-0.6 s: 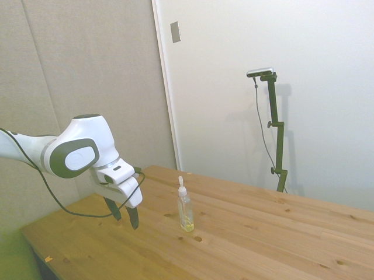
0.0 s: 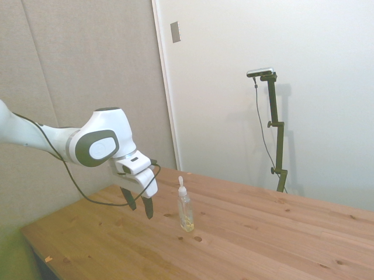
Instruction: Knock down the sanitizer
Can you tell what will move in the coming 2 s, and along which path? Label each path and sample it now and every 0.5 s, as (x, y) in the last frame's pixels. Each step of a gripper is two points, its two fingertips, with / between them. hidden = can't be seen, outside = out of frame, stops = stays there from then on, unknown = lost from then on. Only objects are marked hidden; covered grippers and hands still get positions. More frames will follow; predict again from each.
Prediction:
clear sanitizer pump bottle: (185, 209) (185, 209) (185, 209) (194, 210) (209, 211)
gripper: (149, 215)/(134, 207) (163, 212)/(151, 204) (170, 211)/(163, 207) (184, 205)/(182, 203) (189, 197)/(189, 197)

